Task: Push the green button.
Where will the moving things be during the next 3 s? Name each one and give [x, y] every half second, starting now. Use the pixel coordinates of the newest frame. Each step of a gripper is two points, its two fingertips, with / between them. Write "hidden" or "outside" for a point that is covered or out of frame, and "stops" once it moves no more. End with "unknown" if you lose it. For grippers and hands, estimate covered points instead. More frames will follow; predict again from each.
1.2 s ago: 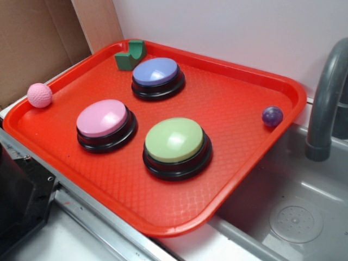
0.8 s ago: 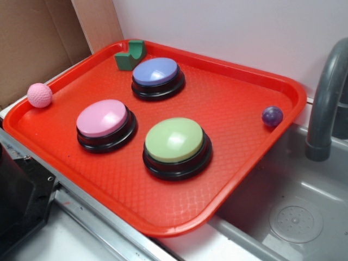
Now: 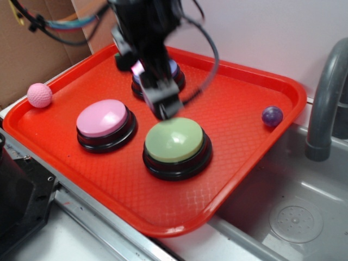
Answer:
robot's right gripper: [142, 75]/[165, 108] [151, 117]/[170, 145] [165, 118]/[182, 144] [164, 109]/[181, 134] [152, 78]/[168, 102] [136, 60]/[155, 80] [119, 47]/[139, 66]

